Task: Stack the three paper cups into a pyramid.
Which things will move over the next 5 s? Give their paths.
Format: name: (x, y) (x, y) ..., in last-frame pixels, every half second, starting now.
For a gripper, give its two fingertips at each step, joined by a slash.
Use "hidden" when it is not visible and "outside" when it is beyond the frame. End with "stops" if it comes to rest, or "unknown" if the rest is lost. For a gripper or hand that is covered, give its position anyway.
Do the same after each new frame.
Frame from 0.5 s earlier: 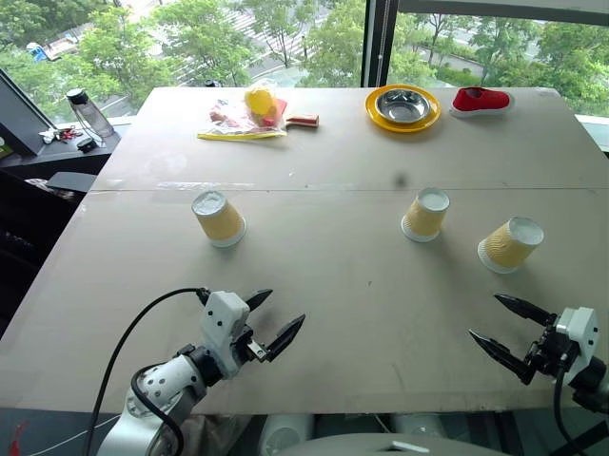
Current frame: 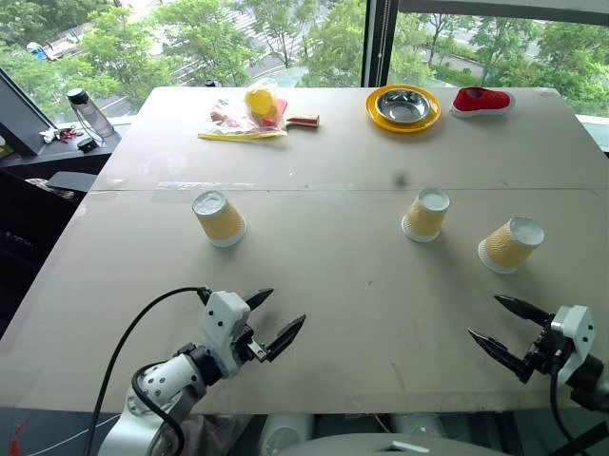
yellow paper cup: (509, 245) (508, 244) (506, 243) (505, 242) (505, 242) (440, 244) (360, 229) (334, 232) (329, 233) stops
left gripper: (274, 289)/(306, 314) (292, 267)/(318, 302) (310, 245)/(330, 289) (326, 228)/(341, 280) (327, 222)/(344, 276) (298, 228)/(321, 272) (265, 228)/(295, 262) (254, 226)/(286, 258) (286, 217)/(315, 257) (308, 205)/(334, 248) (311, 204)/(336, 248)
right gripper: (494, 296)/(467, 329) (514, 271)/(482, 296) (533, 246)/(496, 264) (545, 228)/(505, 243) (531, 221)/(494, 237) (461, 222)/(431, 242) (377, 207)/(350, 230) (343, 198)/(318, 230) (390, 177)/(360, 212) (437, 182)/(401, 200) (431, 190)/(402, 201)

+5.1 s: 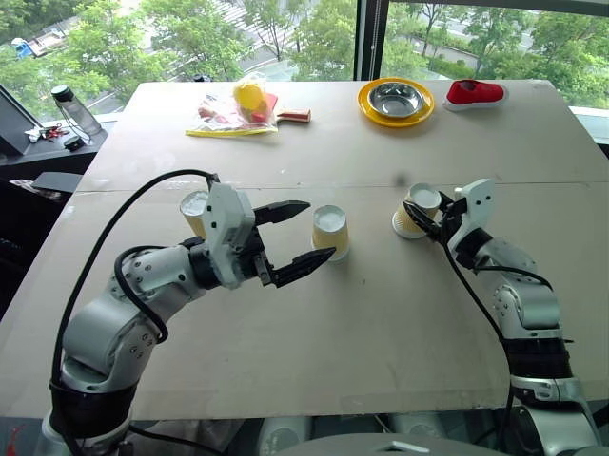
yellow paper cup: (416, 211) (398, 219) (381, 227) (368, 234) (370, 234) stops
yellow paper cup: (207, 219) (207, 219) (207, 219) (207, 219) (209, 219) (214, 216) (218, 215) (223, 215) (278, 205) (333, 195) (351, 193)
left gripper: (311, 204)/(336, 248) (297, 216)/(323, 257) (282, 229)/(310, 267) (263, 238)/(295, 272) (222, 232)/(264, 252) (180, 204)/(228, 213) (195, 194)/(237, 202) (204, 194)/(233, 199) (266, 178)/(290, 192) (329, 162)/(347, 186) (350, 158)/(366, 185)
right gripper: (431, 190)/(402, 201) (411, 194)/(382, 211) (391, 199)/(362, 221) (383, 204)/(355, 234) (424, 213)/(405, 257) (456, 214)/(449, 272) (466, 196)/(452, 255) (463, 203)/(449, 256) (493, 218)/(478, 270) (523, 233)/(507, 283) (560, 245)/(544, 298)

